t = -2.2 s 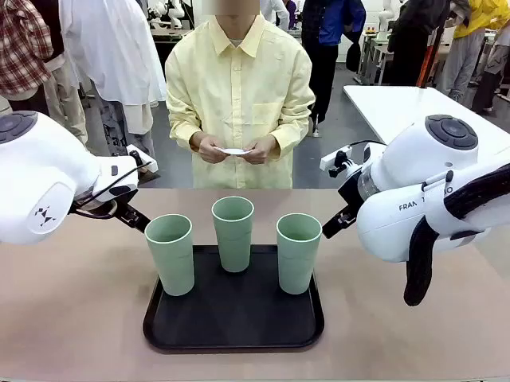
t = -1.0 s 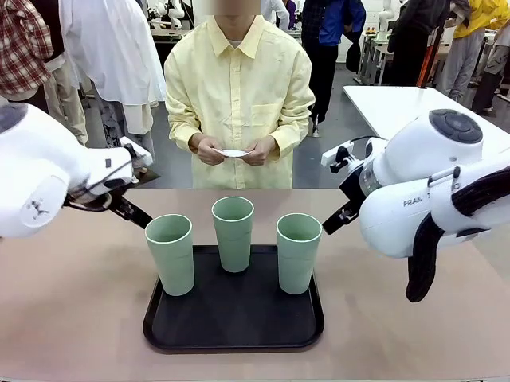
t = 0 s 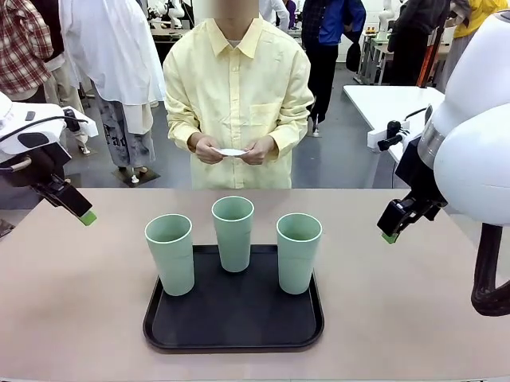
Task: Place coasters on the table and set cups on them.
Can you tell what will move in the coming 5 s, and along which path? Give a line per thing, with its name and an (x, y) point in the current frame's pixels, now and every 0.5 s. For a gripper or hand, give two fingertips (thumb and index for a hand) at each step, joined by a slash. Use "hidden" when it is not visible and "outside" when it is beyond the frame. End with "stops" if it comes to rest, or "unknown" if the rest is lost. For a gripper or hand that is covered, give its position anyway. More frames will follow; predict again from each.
white paper coaster: (230, 151) (231, 152) (231, 153) (232, 154) (235, 157) (281, 176) (338, 199) (373, 214) stops
hand on the right: (244, 149)/(237, 156) (244, 150)/(237, 156) (244, 150)/(237, 157) (245, 152)/(239, 159) (249, 153)/(241, 160) (291, 172)/(290, 175) (344, 196)/(351, 192) (338, 190)/(344, 188) (246, 136)/(234, 152) (243, 140)/(232, 153) (239, 144)/(229, 154)
robot's left gripper: (90, 222)/(63, 204) (85, 204)/(69, 199) (10, 174)/(24, 195) (8, 184)/(16, 212) (15, 183)/(20, 211) stops
robot's right gripper: (427, 218)/(389, 238) (407, 201)/(377, 207) (440, 200)/(440, 180) (479, 245)/(484, 223) (487, 251)/(490, 228) (487, 253)/(490, 230) (487, 253)/(490, 230) (488, 253)/(491, 230) (488, 253)/(491, 230) (488, 253)/(491, 230) (459, 215)/(463, 218)

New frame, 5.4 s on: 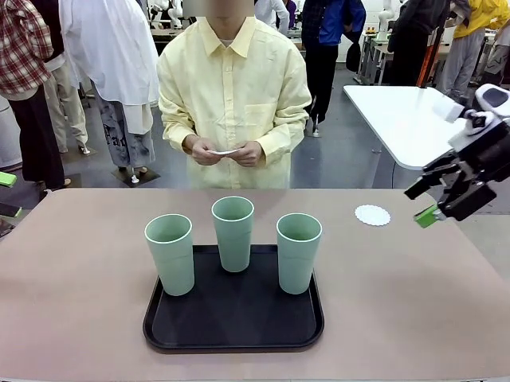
white paper coaster: (223, 152) (229, 152) (234, 153) stops
white paper coaster: (223, 152) (229, 152) (234, 153) stops
silver laptop: hidden hidden hidden hidden hidden hidden (492, 38) (479, 103) (475, 121) stops
hand on the left: (215, 150)/(222, 156) (221, 150)/(228, 157) (226, 151)/(232, 158) stops
hand on the right: (237, 147)/(227, 155) (241, 148)/(233, 156) (244, 148)/(238, 157) (244, 148)/(238, 157) (244, 148)/(238, 157) (244, 147)/(238, 156) stops
robot's right gripper: (411, 198)/(421, 221) (384, 214)/(392, 241) (386, 207)/(394, 235) (362, 217)/(374, 245) (344, 227)/(353, 256) (334, 235)/(341, 263) (334, 235)/(341, 263) (323, 238)/(333, 263) (317, 240)/(326, 265) (308, 246)/(319, 272) (302, 247)/(314, 274)

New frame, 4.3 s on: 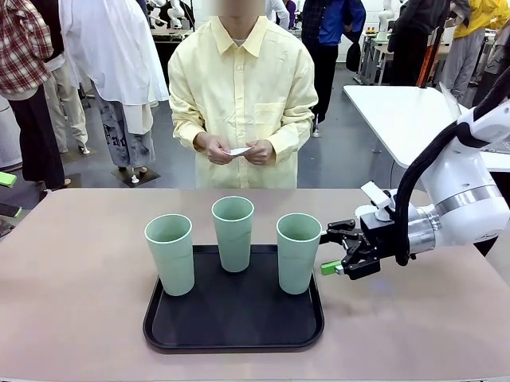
green plastic cup: (298, 253) (296, 252) (294, 252) (293, 252) (293, 247) (298, 225) (304, 204) (307, 184) (307, 172) (330, 157) (400, 130)
robot's right gripper: (311, 244)/(321, 269) (305, 245)/(317, 272) (296, 248)/(307, 276) (292, 251)/(302, 278) (286, 250)/(295, 277) (281, 262)/(284, 270) (284, 244)/(289, 266) (303, 188)/(301, 204) (302, 181)/(301, 197) (321, 169)/(320, 184) (398, 141)/(396, 152)

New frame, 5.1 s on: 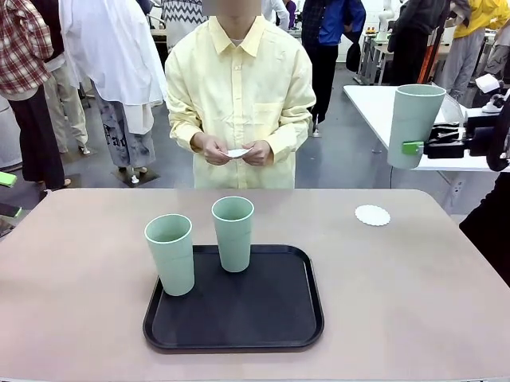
green plastic cup: (414, 125) (416, 126) (412, 132) (404, 147) (397, 162) (390, 177) (382, 187) (380, 192) stops
robot's right gripper: (403, 138)/(401, 148) (406, 138)/(405, 148) (404, 140)/(403, 151) (395, 157)/(396, 170) (388, 171)/(391, 183) (380, 185)/(384, 197) (373, 195)/(377, 206) (371, 196)/(376, 208) (372, 195)/(377, 208) (375, 198)/(380, 211) (383, 204)/(387, 218)

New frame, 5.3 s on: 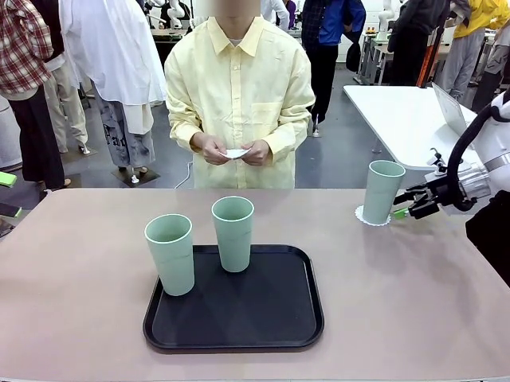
robot's right gripper: (392, 203)/(394, 216) (432, 190)/(423, 198) (436, 176)/(420, 183) (451, 175)/(426, 188) (453, 177)/(427, 191) (453, 177)/(427, 190) (455, 178)/(429, 191) (508, 223)/(481, 219) (493, 193)/(488, 164) outside outside

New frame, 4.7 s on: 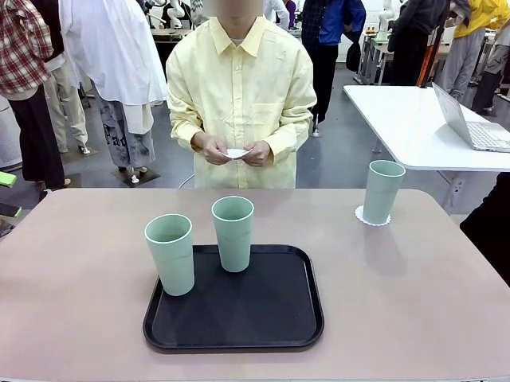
white paper coaster: (236, 153) (234, 154) (190, 176) (147, 199) (103, 221) (101, 223) stops
white paper coaster: (237, 154) (237, 154) (238, 153) (239, 152) (241, 150) (235, 149) (228, 148) (221, 150) (219, 150) (227, 149) (233, 150)
hand on the left: (227, 152)/(232, 158) (226, 152)/(231, 159) (182, 173)/(182, 176) (139, 193)/(133, 194) (96, 214)/(84, 211) (152, 182)/(147, 184) (207, 150)/(210, 157) (213, 146)/(215, 153) (211, 147)/(214, 154) (218, 146)/(223, 152) (224, 146)/(229, 153)
hand on the right: (244, 148)/(240, 158) (245, 149)/(240, 158) (245, 149)/(240, 157) (245, 148)/(240, 156) (245, 148)/(240, 154) (239, 148)/(233, 154) (233, 147)/(226, 153) (225, 148)/(218, 154) (224, 148)/(218, 154) (233, 148)/(226, 154) (241, 148)/(233, 154)
robot's left gripper: (14, 184)/(19, 213) (14, 184)/(19, 213) (14, 184)/(19, 213) (14, 184)/(19, 213) (14, 184)/(19, 213) (14, 184)/(19, 213) (14, 184)/(19, 213) (14, 185)/(19, 213) (22, 204)/(27, 206) (62, 223)/(68, 207) (73, 230)/(80, 210)

